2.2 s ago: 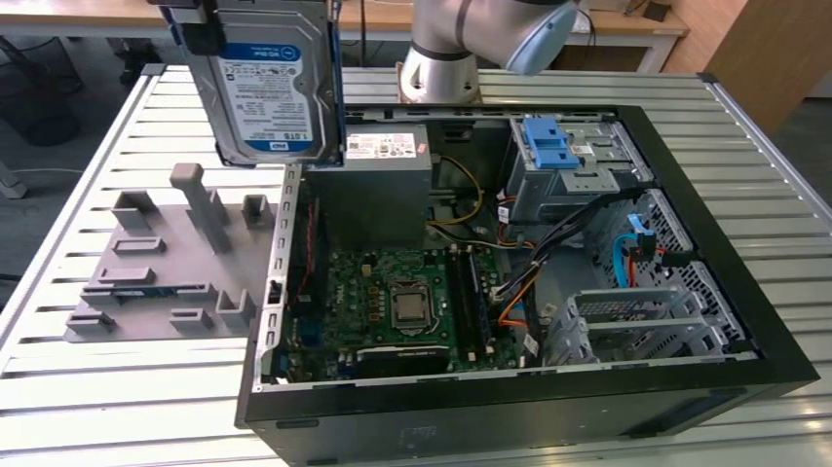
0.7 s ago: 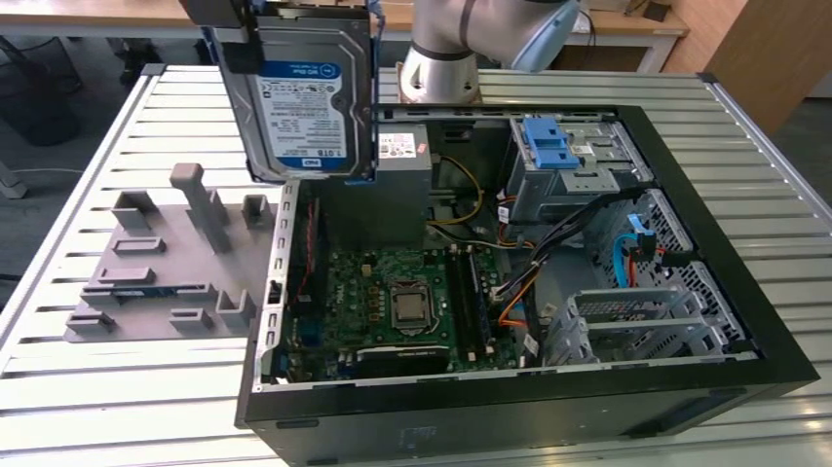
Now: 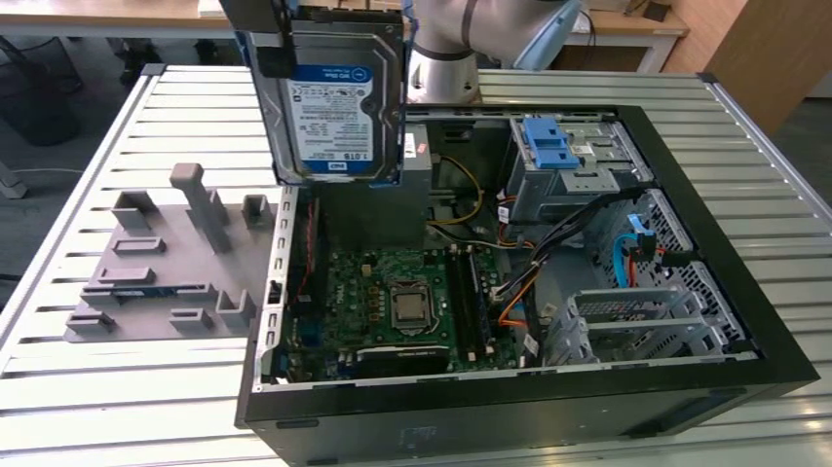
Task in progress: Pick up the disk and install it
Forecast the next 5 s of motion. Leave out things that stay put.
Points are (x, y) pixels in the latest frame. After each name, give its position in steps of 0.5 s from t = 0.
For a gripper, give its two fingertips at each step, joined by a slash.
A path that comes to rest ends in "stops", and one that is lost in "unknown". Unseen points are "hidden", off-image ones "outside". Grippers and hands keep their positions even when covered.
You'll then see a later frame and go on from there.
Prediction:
hard drive in blue caddy: (330, 99) (354, 100) (378, 102) (403, 105) (425, 108) (446, 110) (465, 115) (480, 124) (494, 134) (509, 143) (521, 154)
gripper: (292, 58)/(287, 79) (316, 60)/(313, 81) (342, 62)/(340, 83) (365, 64)/(364, 84) (387, 66)/(388, 86) (409, 67)/(411, 87) (430, 69)/(433, 90) (457, 72)/(461, 93) (465, 81)/(469, 102) (468, 100)/(473, 123) (472, 121)/(477, 145)

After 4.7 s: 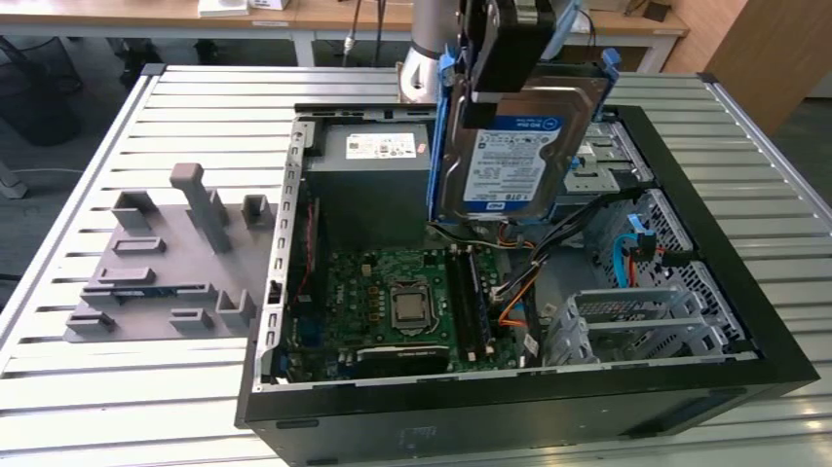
hard drive in blue caddy: (515, 147) (525, 160) (535, 173) (545, 186) (555, 197) (564, 208) (574, 218) (595, 222) (619, 225) (645, 226) (661, 229)
gripper: (470, 108)/(475, 132) (473, 128)/(479, 154) (478, 142)/(484, 169) (500, 147)/(507, 174) (515, 154)/(523, 182) (519, 169)/(528, 198) (527, 182)/(536, 212) (551, 186)/(562, 217) (584, 187)/(597, 218) (613, 189)/(627, 219) (629, 190)/(645, 221)

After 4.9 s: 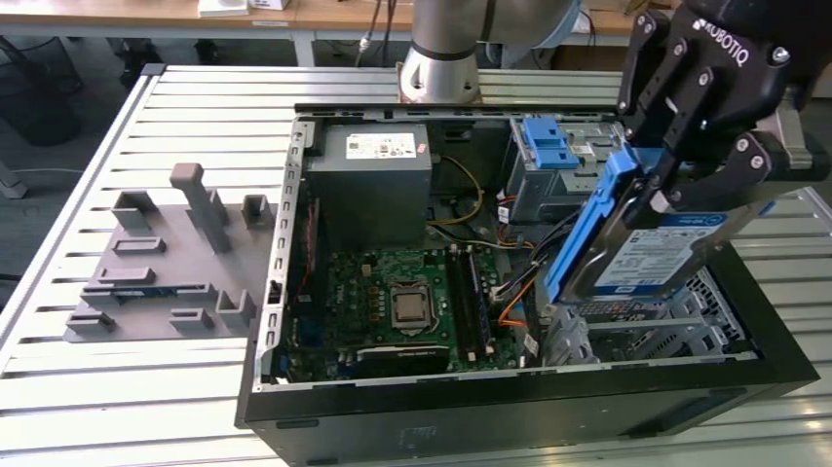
hard drive in blue caddy: (659, 228) (671, 231) (679, 234) (683, 237) (686, 240) (690, 244) (689, 246) (687, 249) (686, 251) stops
gripper: (625, 190)/(641, 221) (641, 191)/(657, 222) (653, 193)/(670, 223) (660, 196)/(677, 226) (660, 204)/(676, 234) (660, 206)/(676, 236) (658, 207)/(675, 237) (657, 209)/(673, 240) (656, 212)/(672, 242) stops

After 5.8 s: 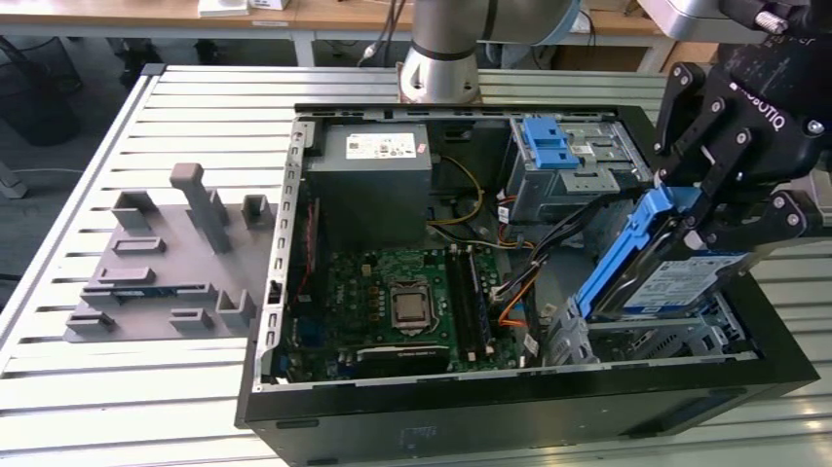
hard drive in blue caddy: (680, 261) (678, 263) (676, 265) (675, 267) (673, 269) (673, 269) (672, 270) (670, 272) (667, 274) (665, 277) (662, 280)
gripper: (654, 222)/(669, 252) (652, 224)/(668, 254) (651, 225)/(667, 256) (649, 228)/(664, 258) (648, 230)/(662, 261) (648, 230)/(662, 261) (647, 231)/(662, 261) (645, 234)/(659, 264) (642, 238)/(657, 267) (640, 241)/(654, 270) (638, 244)/(652, 274)

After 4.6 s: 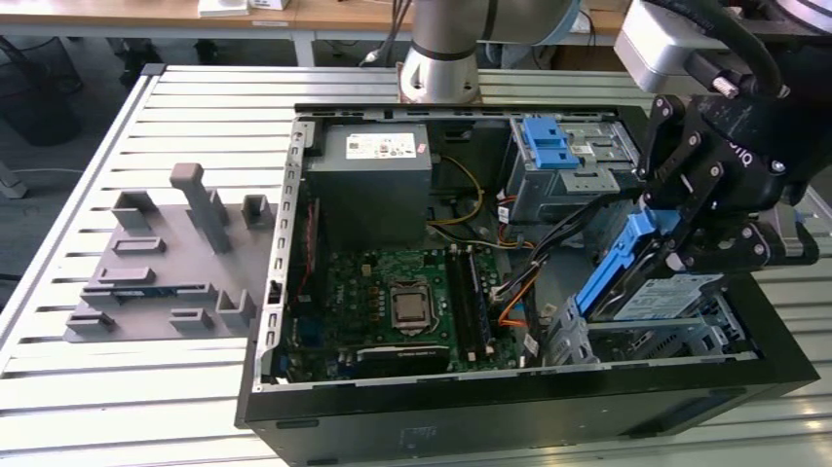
hard drive in blue caddy: (664, 278) (662, 280) (659, 283) (658, 285) (655, 288) (653, 290) (651, 292) (649, 295) (648, 297) stops
gripper: (640, 241)/(654, 271) (637, 245)/(651, 274) (635, 248)/(648, 278) (632, 252)/(645, 281) (629, 255)/(642, 284) (627, 258)/(640, 288) (625, 262)/(637, 290) (622, 264)/(635, 293) (620, 267)/(632, 296) (618, 270)/(630, 299) (616, 273)/(628, 301)

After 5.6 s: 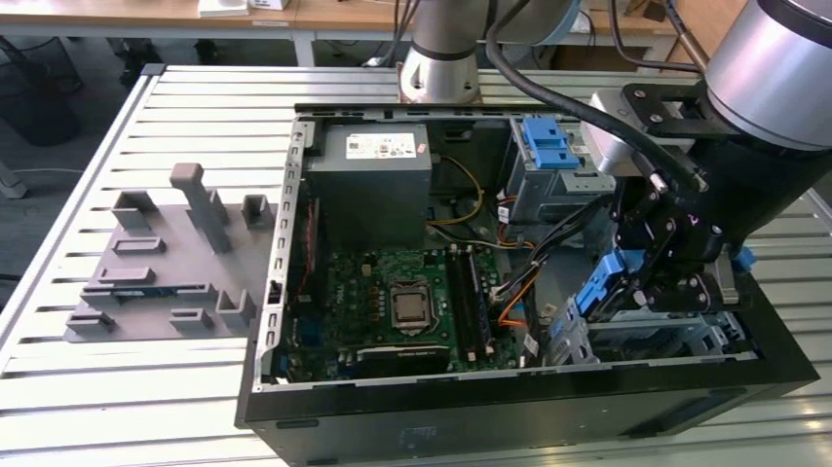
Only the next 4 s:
hard drive in blue caddy: (642, 304) (633, 315) (623, 327) stops

